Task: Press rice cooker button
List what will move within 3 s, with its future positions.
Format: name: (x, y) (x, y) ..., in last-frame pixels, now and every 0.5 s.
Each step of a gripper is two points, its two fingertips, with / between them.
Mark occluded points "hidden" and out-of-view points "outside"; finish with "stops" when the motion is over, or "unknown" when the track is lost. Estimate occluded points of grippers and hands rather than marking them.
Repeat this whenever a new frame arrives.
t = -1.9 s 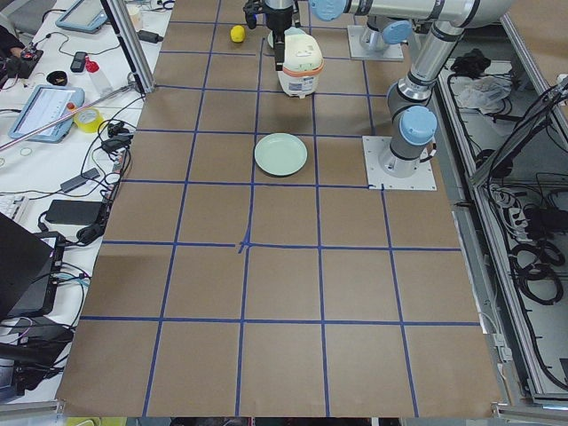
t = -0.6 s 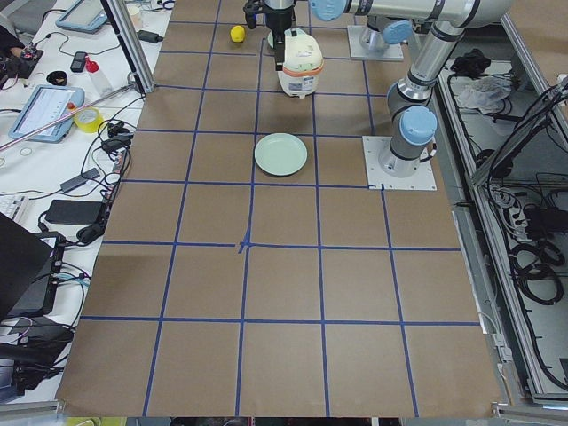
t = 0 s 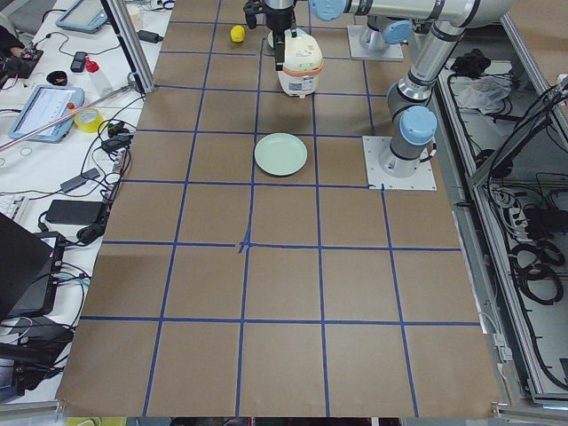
right gripper: (294, 37)/(294, 35) (291, 28)/(291, 26) (288, 19)/(288, 17) outside outside outside outside

